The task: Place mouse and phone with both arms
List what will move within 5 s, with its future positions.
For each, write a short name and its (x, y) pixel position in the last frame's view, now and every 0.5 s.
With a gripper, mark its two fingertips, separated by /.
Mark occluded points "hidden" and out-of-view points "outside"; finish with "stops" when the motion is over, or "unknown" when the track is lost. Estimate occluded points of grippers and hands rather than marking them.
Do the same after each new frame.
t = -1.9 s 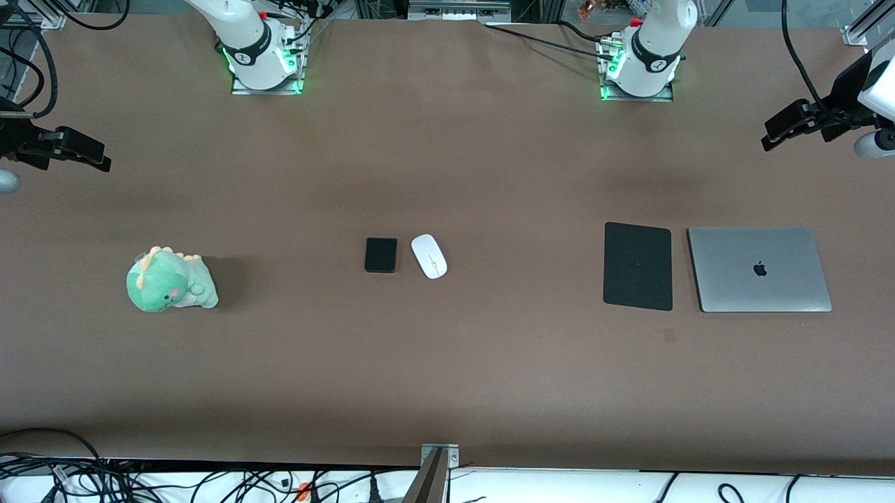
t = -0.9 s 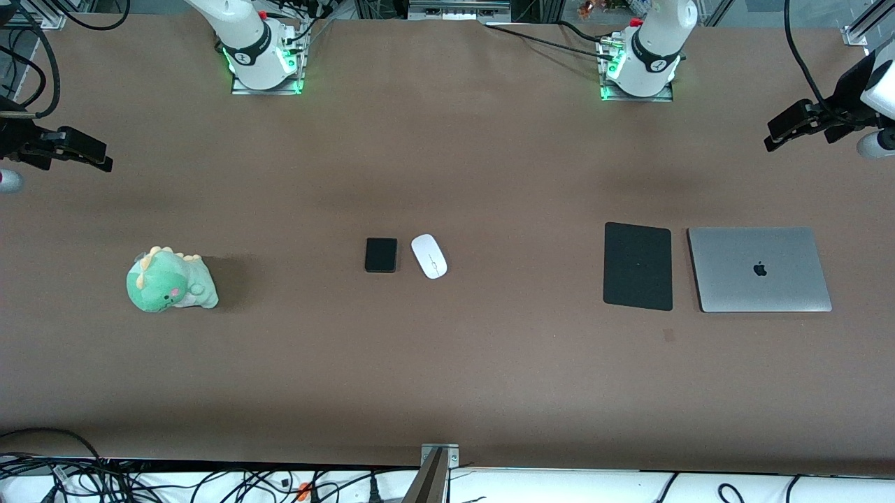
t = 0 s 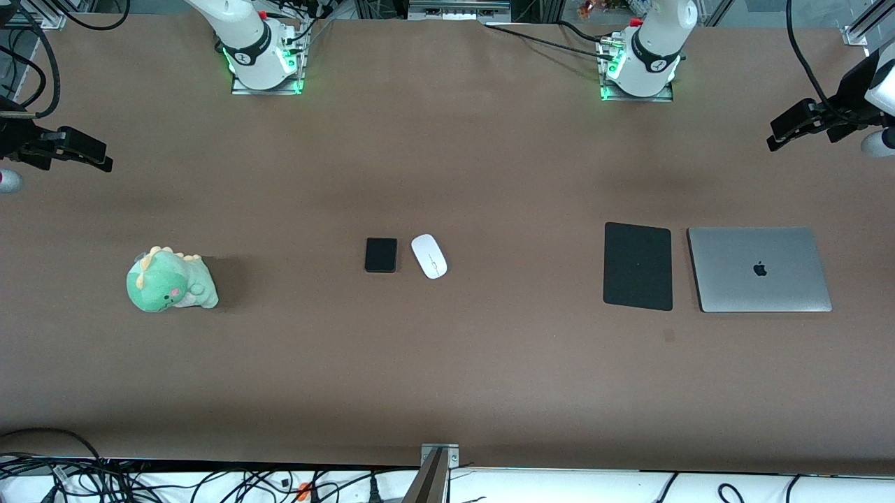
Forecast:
robot's left gripper: (771, 146)/(827, 137) (771, 145)/(827, 137) (771, 145)/(827, 137) (778, 144)/(835, 137) (777, 146)/(833, 139) (697, 201)/(743, 194) (559, 251)/(597, 235) (468, 256)/(501, 234) (426, 264)/(454, 241) (411, 268)/(439, 248) (411, 265)/(441, 247)
robot's right gripper: (52, 165)/(108, 166) (50, 167)/(107, 169) (51, 169)/(107, 171) (51, 169)/(107, 171) (53, 170)/(109, 172) (62, 172)/(118, 172) (85, 178)/(140, 177) (98, 182)/(151, 180) (102, 182)/(155, 180) (120, 190)/(170, 187) (134, 196)/(181, 193)

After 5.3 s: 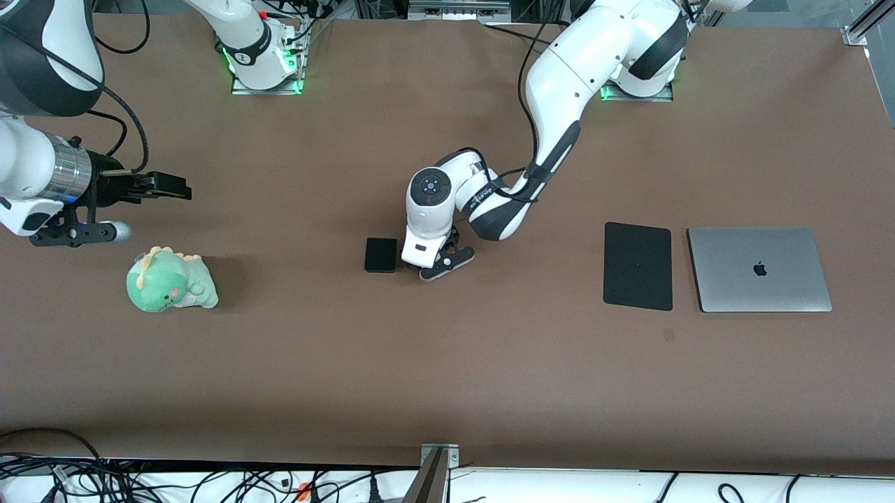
small black phone: (380, 254) (380, 254) (380, 254) (380, 254) (380, 254) (380, 254) (380, 254) (380, 255) (367, 259) (354, 264) (315, 272)
robot's left gripper: (415, 263)/(439, 252) (439, 275)/(461, 267) (514, 284)/(539, 282) (605, 275)/(630, 279) (634, 272)/(657, 278) (623, 266)/(658, 276) (648, 264)/(688, 273) (702, 249)/(753, 257) (751, 186)/(810, 189) (772, 154)/(835, 150) (750, 185)/(807, 181)
robot's right gripper: (141, 198)/(187, 194) (169, 208)/(213, 207) (228, 226)/(271, 231) (294, 254)/(335, 258) (340, 253)/(378, 255) (359, 249)/(394, 252) (362, 251)/(396, 255) (364, 251)/(398, 254) (366, 252)/(395, 253) (353, 253)/(383, 253) (293, 274)/(325, 271)

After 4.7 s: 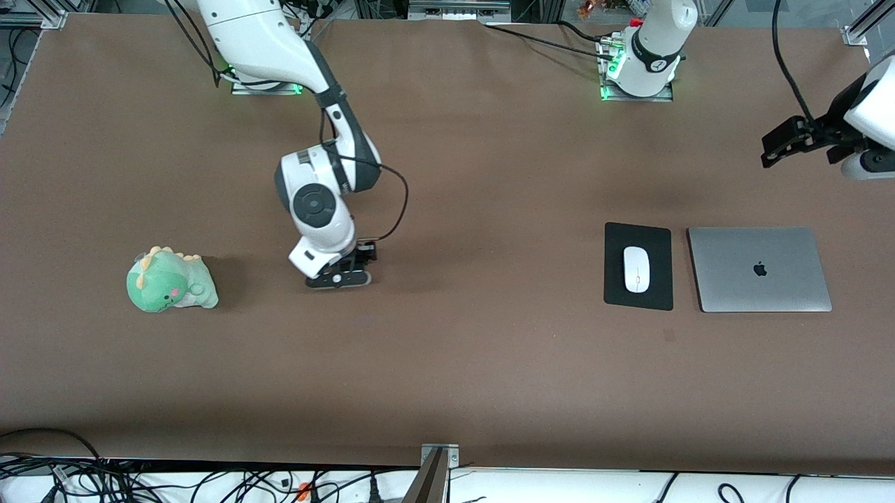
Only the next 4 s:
small black phone: (348, 265) (291, 277) (266, 283) stops
robot's left gripper: (766, 161)/(827, 157) (747, 186)/(802, 182) (760, 186)/(815, 182) stops
robot's right gripper: (333, 263)/(364, 261) (261, 277)/(292, 274) (253, 280)/(283, 278) (246, 284)/(282, 281) (240, 274)/(276, 273) (194, 239)/(231, 237) (101, 184)/(147, 181) (60, 149)/(113, 146) (45, 145)/(103, 145)

